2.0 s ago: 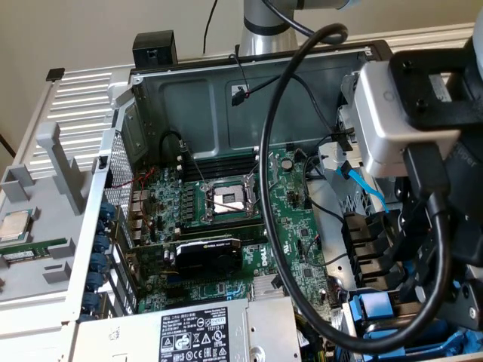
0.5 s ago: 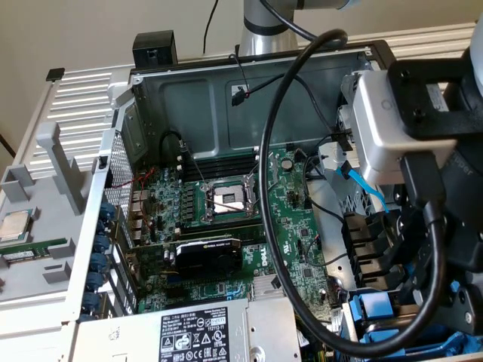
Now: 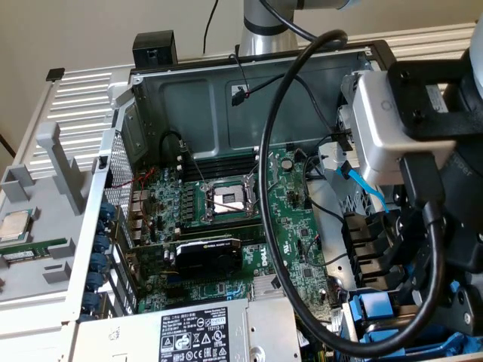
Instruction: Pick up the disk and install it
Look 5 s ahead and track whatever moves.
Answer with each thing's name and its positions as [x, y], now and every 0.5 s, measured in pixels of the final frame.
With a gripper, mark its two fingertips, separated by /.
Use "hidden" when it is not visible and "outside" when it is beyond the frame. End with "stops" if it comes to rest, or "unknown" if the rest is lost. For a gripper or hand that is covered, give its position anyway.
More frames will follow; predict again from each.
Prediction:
black robot gripper: [392, 296]/[442, 321] [392, 295]/[440, 320] [392, 295]/[438, 318] [391, 292]/[432, 315] [391, 290]/[427, 311] [391, 287]/[423, 308] [390, 285]/[419, 305] stops

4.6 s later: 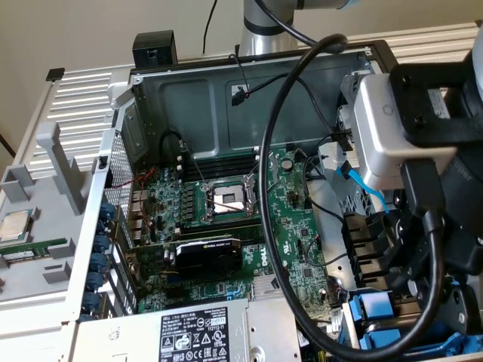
black robot gripper: [390, 286]/[417, 305] [390, 286]/[417, 305] [390, 286]/[416, 305] [390, 286]/[416, 305] [389, 285]/[415, 305] [389, 284]/[415, 304] [388, 281]/[414, 301] [387, 268]/[412, 285] [389, 256]/[414, 270] [393, 247]/[417, 257] [393, 247]/[417, 255]

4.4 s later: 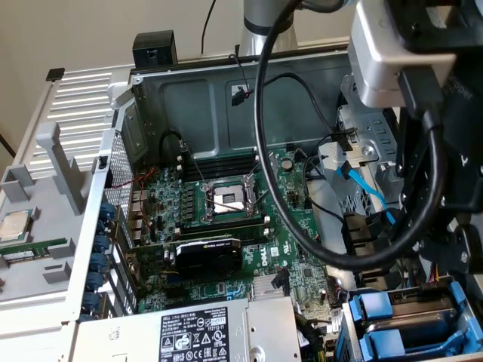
black robot gripper: [392, 247]/[417, 258] [393, 247]/[417, 256] [394, 247]/[417, 253] [395, 246]/[417, 251] [395, 246]/[417, 249] [396, 246]/[417, 248] [396, 246]/[417, 248] [396, 246]/[418, 248] [397, 247]/[418, 249] [398, 250]/[419, 252] [400, 252]/[420, 255]

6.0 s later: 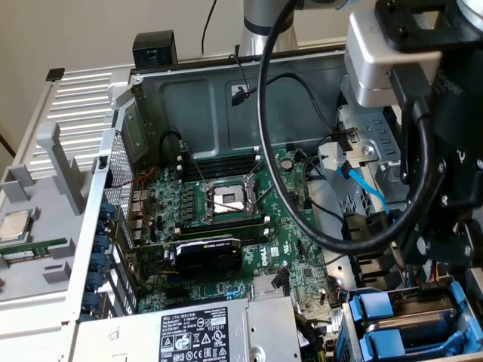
black robot gripper: [403, 258]/[423, 261] [404, 263]/[423, 267] [405, 269]/[424, 272] [405, 273]/[424, 277] [404, 277]/[423, 282] [402, 282]/[420, 287] [400, 284]/[418, 290] [399, 287]/[417, 292] [399, 288]/[417, 293] stops

